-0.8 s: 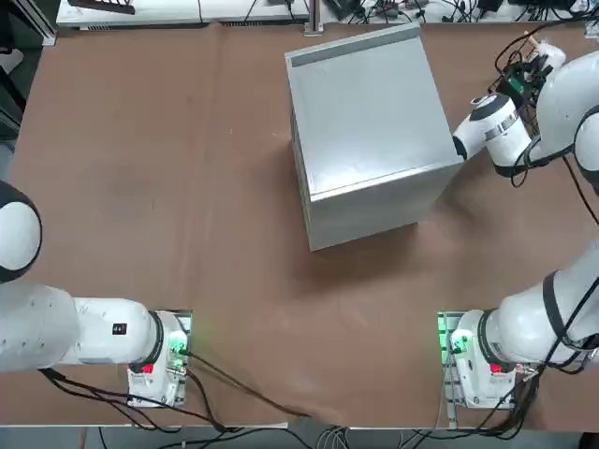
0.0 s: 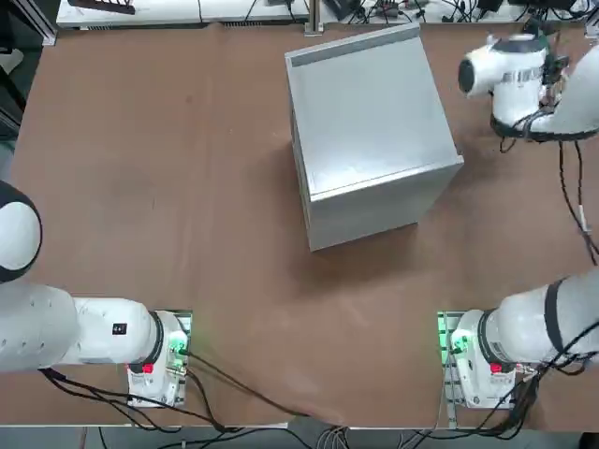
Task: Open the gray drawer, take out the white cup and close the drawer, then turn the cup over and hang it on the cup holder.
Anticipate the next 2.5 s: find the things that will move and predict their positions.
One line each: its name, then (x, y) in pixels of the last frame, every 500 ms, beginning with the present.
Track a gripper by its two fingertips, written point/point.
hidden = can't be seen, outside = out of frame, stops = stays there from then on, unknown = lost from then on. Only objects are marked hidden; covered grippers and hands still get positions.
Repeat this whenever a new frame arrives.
white cup: (548, 86) hidden (532, 88) stops
right gripper: (537, 79)/(559, 85) (524, 81)/(547, 85) (540, 80)/(556, 67) (523, 62)/(550, 46) (504, 42)/(533, 32) (503, 37)/(534, 28)

